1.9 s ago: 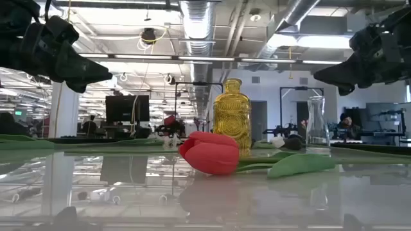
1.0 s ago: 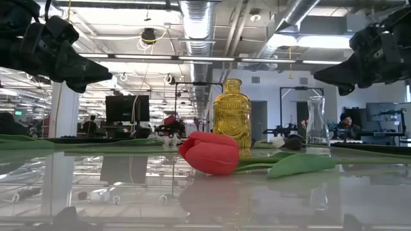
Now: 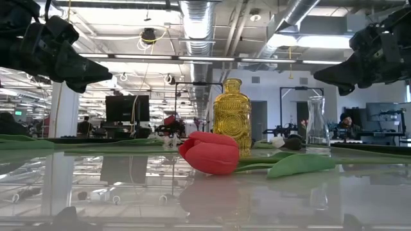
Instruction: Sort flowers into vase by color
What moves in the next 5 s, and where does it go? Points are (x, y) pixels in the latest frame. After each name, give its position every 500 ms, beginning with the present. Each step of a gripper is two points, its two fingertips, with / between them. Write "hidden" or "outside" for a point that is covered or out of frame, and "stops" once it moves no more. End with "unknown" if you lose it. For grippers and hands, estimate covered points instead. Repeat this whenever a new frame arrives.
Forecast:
tulip with green leafy stem: (146, 150) (146, 150) (146, 150) (146, 150) (146, 150) (146, 150) (146, 150) (147, 124) (148, 83) (149, 41) (153, 27)
robot's left gripper: (110, 77)/(107, 73) (110, 77)/(107, 73) (112, 77)/(110, 72) (118, 79)/(116, 74) (139, 87)/(138, 85) (165, 108)/(163, 106) (170, 152)/(168, 153) (158, 168)/(158, 168) (178, 93)/(178, 93) (177, 2)/(177, 2) outside
robot's right gripper: (316, 77)/(315, 79) (316, 77)/(315, 79) (315, 60)/(314, 62) (319, 50)/(317, 53) (315, 42)/(313, 46) (332, 41)/(327, 45) (334, 81)/(329, 84) (334, 78)/(329, 81) (318, 70)/(314, 73) (285, 11)/(281, 15) outside

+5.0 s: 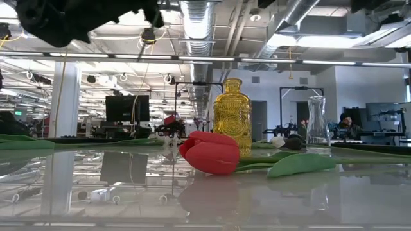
tulip with green leafy stem: (153, 27) (192, 27) (224, 29) (237, 32) (240, 35) (245, 37) (249, 40) stops
robot's left gripper: outside outside outside outside outside outside (260, 7)/(260, 7) (256, 11)/(255, 9) (235, 52)/(229, 39) (179, 86)/(177, 84) (174, 94)/(171, 92)
robot's right gripper: outside outside (273, 6)/(270, 9) (282, 24)/(278, 26) (283, 23)/(279, 26) (284, 11)/(280, 13) outside outside outside outside (323, 74)/(323, 75)

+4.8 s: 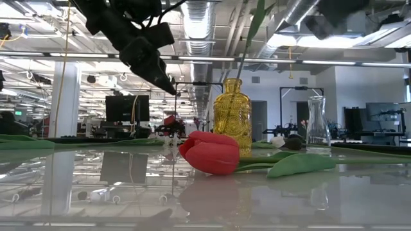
dark round-headed flower: (315, 145) (315, 145) (315, 145) (307, 134) (271, 81) (235, 42) (223, 40) (222, 40) (221, 39) (217, 36) (214, 33)
robot's left gripper: (174, 93)/(171, 92) (174, 96)/(172, 93) (175, 93)/(172, 90) (178, 87)/(173, 80) (198, 46)/(193, 35) (200, 19)/(202, 5) (216, 20)/(218, 7) (216, 16)/(218, 2) (218, 6)/(218, 6) outside outside
robot's right gripper: (319, 9)/(317, 11) (334, 109)/(336, 111) (330, 141)/(337, 140) (339, 155)/(341, 154) (274, 88)/(274, 88) (231, 40)/(231, 40) (217, 34)/(218, 35) (217, 28)/(217, 29) (216, 25)/(217, 27) (237, 13)/(237, 23) (263, 15)/(262, 25)

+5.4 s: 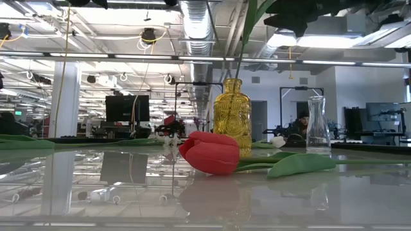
dark round-headed flower: (215, 33) (218, 39) (221, 44) (220, 47) (208, 42) stops
red tulip: (257, 159) (257, 159) (257, 159) (257, 159) (257, 159) (257, 159) (252, 132) (241, 63) (239, 44) (208, 45) (210, 44)
robot's left gripper: outside outside (220, 1)/(220, 1) (221, 17)/(218, 11) (171, 38)/(158, 24) (118, 55)/(107, 47) (134, 40)/(120, 22) (135, 35)/(114, 16) (153, 36)/(127, 15) (202, 26)/(178, 1) (212, 18)/outside
robot's right gripper: (267, 10)/(265, 22) (271, 6)/(268, 19) (302, 28)/(293, 44) (329, 17)/(312, 41) (399, 57)/(357, 79) (404, 141)/(355, 145) (374, 189)/(344, 179) (304, 99)/(304, 99) outside outside outside

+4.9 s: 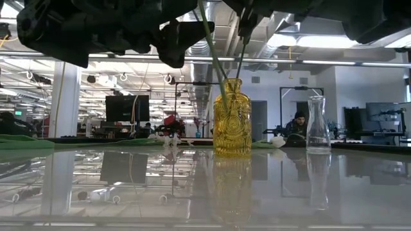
red tulip: (210, 45) (209, 42) (219, 39) (229, 36) (236, 34) (232, 36) (230, 38) (228, 39) (227, 41) (225, 39) (224, 36)
robot's left gripper: (212, 25)/(197, 3) outside outside outside outside outside outside (241, 7)/(241, 7) (240, 20)/(240, 18) (227, 46)/(225, 39) (180, 57)/(169, 48)
robot's right gripper: outside outside outside outside/(274, 18) (313, 5)/(285, 39) (311, 11)/(284, 43) (308, 2)/(281, 37) outside/(281, 33) outside/(281, 31) outside/(284, 31) outside/(283, 38)

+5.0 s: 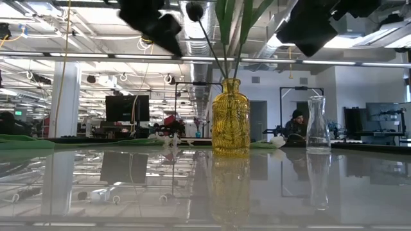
red tulip: (31, 144) (31, 144) (31, 144) (31, 144) (31, 144) (31, 144) (32, 142) (53, 112) (42, 66) (23, 33) hidden
robot's left gripper: (180, 57)/(169, 48) (86, 67)/(64, 58) (82, 46)/(66, 41) (81, 124)/(80, 129) (74, 135)/(77, 139) (65, 146)/(67, 149) (66, 145)/(66, 145) (105, 102)/(105, 102) (104, 54)/(104, 54) outside outside
robot's right gripper: outside/(283, 38) (335, 6)/(302, 41) (338, 7)/(303, 41) outside/(302, 15) outside/(303, 17) outside/(305, 22) outside/(313, 16) outside/(281, 9) outside outside outside

